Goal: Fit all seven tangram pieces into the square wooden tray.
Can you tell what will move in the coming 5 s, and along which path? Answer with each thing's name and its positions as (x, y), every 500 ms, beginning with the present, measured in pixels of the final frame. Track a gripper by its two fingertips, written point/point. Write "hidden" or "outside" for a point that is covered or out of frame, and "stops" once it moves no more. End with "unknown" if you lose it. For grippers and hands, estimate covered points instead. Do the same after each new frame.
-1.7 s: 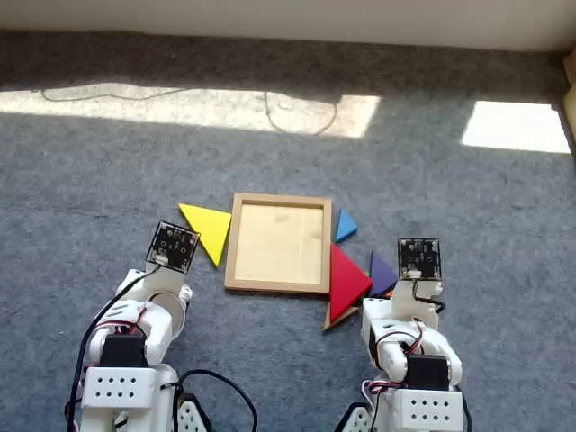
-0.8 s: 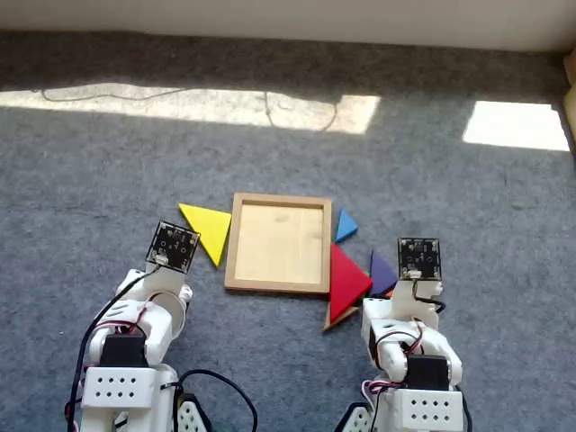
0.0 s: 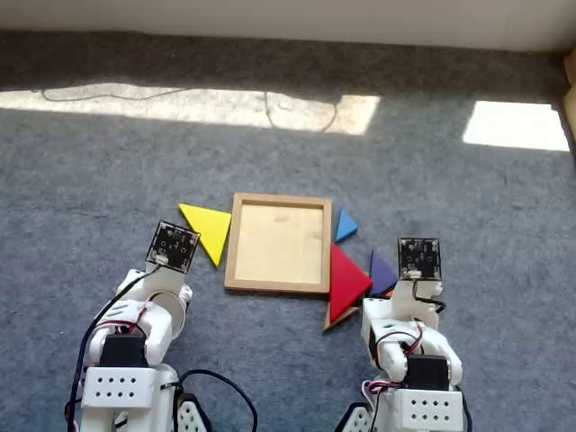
red large triangle: (346, 283) (346, 283) (346, 283) (346, 283) (346, 283) (347, 282) (348, 282) (348, 281) (347, 275) (340, 261) (339, 261)
right gripper: (396, 301)/(405, 301) (383, 281)/(410, 294) (371, 260)/(416, 286) (349, 274)/(391, 285) (331, 285)/(371, 284) (331, 287)/(371, 286) (334, 289)/(372, 285) (334, 288)/(371, 283) (334, 284)/(369, 278) (332, 273)/(366, 266) (333, 268)/(366, 262)

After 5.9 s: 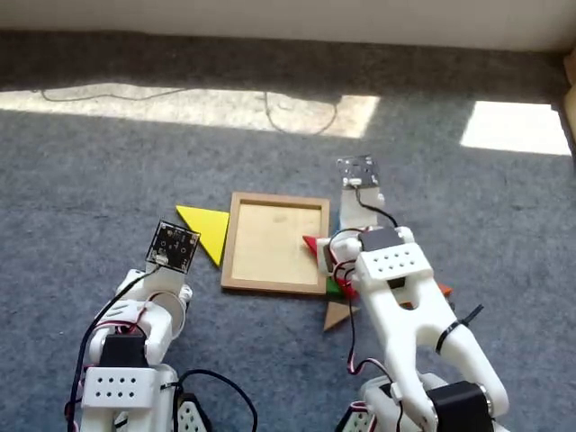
red large triangle: (338, 262) (338, 262) (336, 261) (319, 259) (290, 251) (278, 248) (282, 257) (284, 262) (285, 268) (287, 278) (287, 278)
square wooden tray: (276, 243) (276, 243) (276, 243) (276, 243) (276, 243) (276, 243) (276, 243) (276, 243) (280, 248) (284, 255) (284, 255)
green square: (343, 281) hidden (343, 281) (343, 281) (343, 281) hidden (343, 281) (343, 281) (343, 281) hidden (354, 289)
right gripper: (334, 260)/(366, 257) (316, 265)/(350, 260) (333, 258)/(365, 254) (312, 263)/(345, 254) (285, 258)/(316, 247) (274, 255)/(303, 243) (279, 265)/(306, 249) (274, 257)/(306, 241) (262, 255)/(295, 243) (263, 265)/(295, 252) (289, 252)/(326, 242)

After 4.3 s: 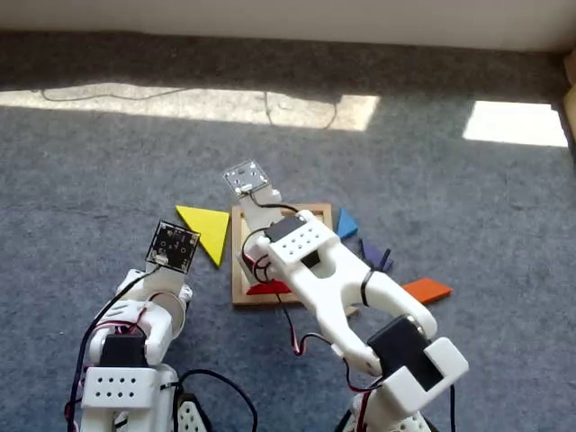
left gripper: (162, 290)/(171, 293) (162, 290)/(171, 293) (162, 290)/(171, 293) (162, 290)/(171, 293) (162, 290)/(171, 293) (162, 290)/(171, 293) (162, 290)/(171, 293) (162, 290)/(171, 293) (162, 290)/(171, 293) (167, 292)/(176, 294) (147, 280)/(156, 282)
right gripper: (256, 274)/(287, 261) (273, 250)/(308, 239) (314, 256)/(353, 247) (343, 266)/(382, 266) (346, 272)/(384, 274) (347, 266)/(383, 269) (340, 260)/(378, 265) (349, 273)/(386, 281) (356, 278)/(393, 290) (377, 311)/(414, 320) (380, 311)/(418, 321)

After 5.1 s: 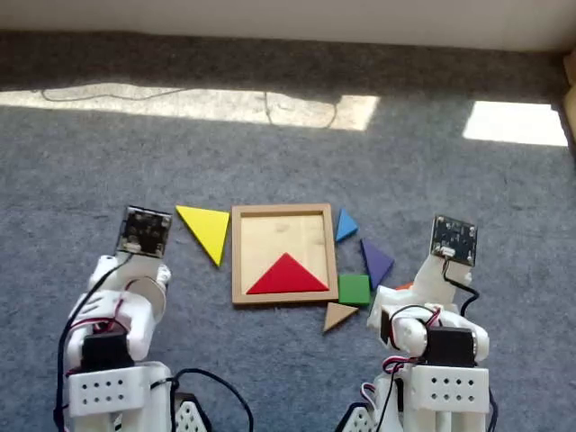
yellow large triangle: (207, 229) (207, 229) (207, 229) (207, 229) (191, 224) (184, 221) (183, 221) (182, 219) (180, 220) stops
left gripper: (143, 278)/(152, 280) (131, 269)/(144, 272) (168, 253)/(216, 260) (186, 242)/(231, 250) (164, 231)/(206, 238) (156, 219)/(205, 226) (161, 217)/(213, 224) (162, 215)/(211, 220) (161, 214)/(202, 219) (168, 216)/(204, 223) (163, 218)/(211, 225)

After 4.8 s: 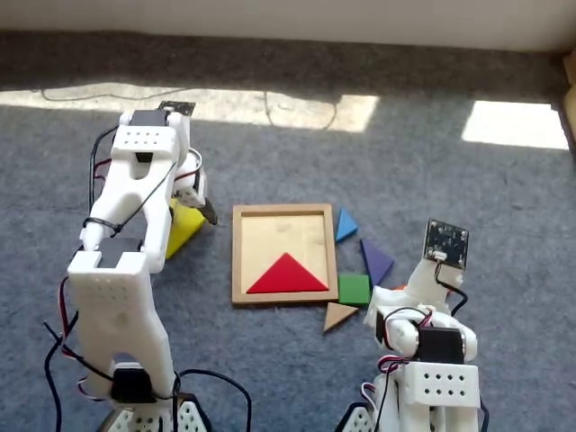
yellow large triangle: (180, 221) (173, 222) (176, 219) (203, 221) (219, 222) (237, 225) (258, 235) (259, 242) (258, 246) stops
left gripper: (168, 217)/(216, 224) (155, 220)/(204, 227) (166, 216)/(200, 221) (197, 218)/(224, 229) (212, 217)/(238, 228) (230, 219)/(254, 230) (255, 227)/(283, 241) (256, 229)/(296, 250) (234, 210)/(270, 221) (219, 196)/(253, 204) (205, 201)/(232, 207)

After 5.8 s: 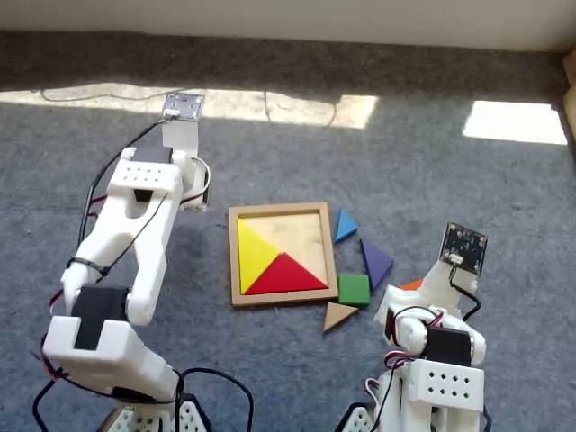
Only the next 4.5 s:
left gripper: (183, 209)/(198, 212) (174, 219)/(188, 222) (165, 230)/(178, 232) (155, 257)/(167, 259) (154, 277)/(165, 279) (157, 295)/(167, 297) stops
right gripper: (385, 311)/(422, 325) (384, 311)/(421, 325) (384, 311)/(421, 325) (384, 310)/(420, 324) (386, 303)/(423, 317) (386, 280)/(426, 289) (363, 230)/(404, 235) (345, 225)/(384, 228) (328, 220)/(363, 220) (328, 220)/(359, 219)

